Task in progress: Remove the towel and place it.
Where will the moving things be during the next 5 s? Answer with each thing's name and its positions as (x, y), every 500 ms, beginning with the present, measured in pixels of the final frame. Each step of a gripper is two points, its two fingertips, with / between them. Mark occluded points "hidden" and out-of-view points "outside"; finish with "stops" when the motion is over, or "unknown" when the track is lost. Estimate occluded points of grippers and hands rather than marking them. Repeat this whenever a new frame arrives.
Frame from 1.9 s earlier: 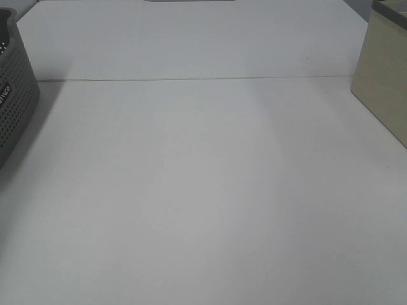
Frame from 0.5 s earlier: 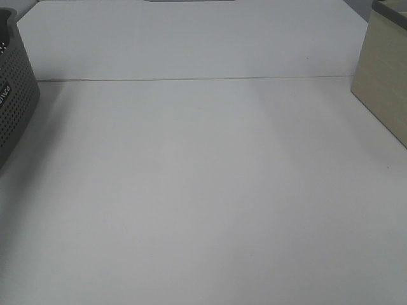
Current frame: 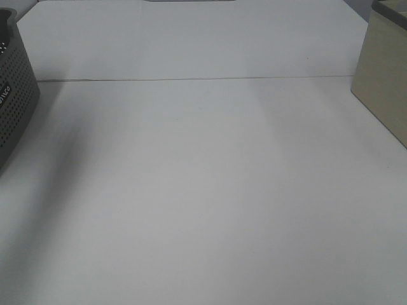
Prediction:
blue towel: hidden (36, 37) (56, 37) (69, 46) (72, 55) (79, 56) (78, 57) (78, 57) (80, 55) (83, 53) (85, 50)
right gripper: outside outside outside outside (295, 97)/(317, 67) (223, 84)/(230, 59) (147, 74)/(156, 50) (132, 93)/(142, 68) (137, 91)/(145, 71) (141, 75)/(146, 63) (145, 60)/(148, 55)

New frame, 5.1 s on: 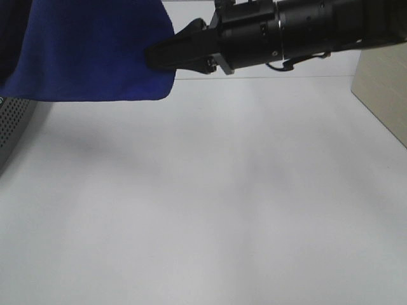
blue towel: (85, 50) (77, 26) (209, 42) (250, 58) (196, 66) (181, 63) (186, 51) (169, 47) (187, 52) (181, 50) (183, 51)

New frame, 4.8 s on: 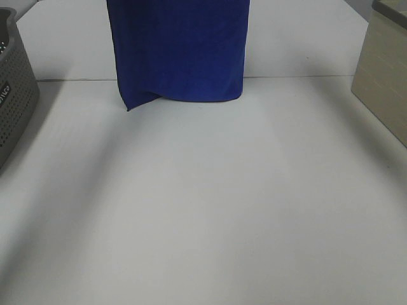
blue towel: (178, 50) (191, 54) (203, 56) (189, 56) (193, 67) (197, 99) (202, 131) (206, 162) (198, 193) (190, 224) (191, 225)

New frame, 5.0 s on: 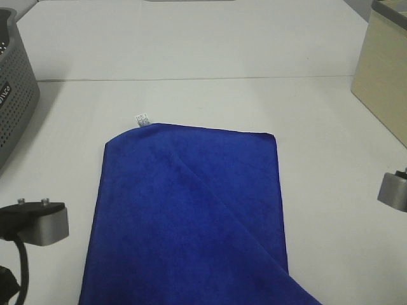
left gripper: outside outside outside outside outside outside (122, 252)/(88, 236) (97, 131)/(68, 132) (99, 125)/(72, 128) (113, 125)/(89, 130) (117, 130)/(94, 134)
right gripper: outside outside outside outside outside outside (378, 211)/(338, 207) (338, 110)/(312, 95) (317, 109)/(293, 95) (307, 131)/(284, 119) (304, 141)/(282, 128)

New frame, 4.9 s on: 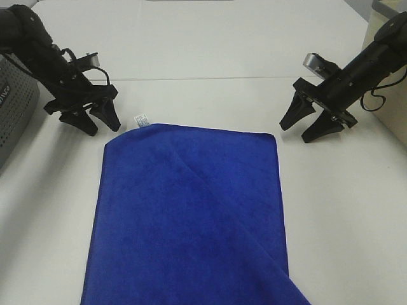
blue towel: (191, 225) (191, 225) (191, 225) (190, 223) (189, 221) (199, 210) (203, 197) (206, 189) (207, 195) stops
left gripper: (116, 130)/(93, 134) (119, 131)/(96, 136) (143, 134)/(120, 138) (142, 134)/(128, 136) (136, 133)/(133, 135) (144, 113)/(141, 116) (153, 77)/(150, 81) (160, 65)/(158, 68) (166, 80)/(164, 84) (167, 85)/(164, 89) (166, 76)/(163, 81)
right gripper: (305, 140)/(282, 128) (301, 142)/(279, 130) (269, 147)/(246, 136) (262, 144)/(247, 137) (259, 139)/(255, 137) (264, 106)/(261, 103) (257, 73)/(254, 70) (255, 61)/(252, 57) (254, 73)/(252, 69) (251, 74)/(249, 70) (253, 71)/(251, 66)

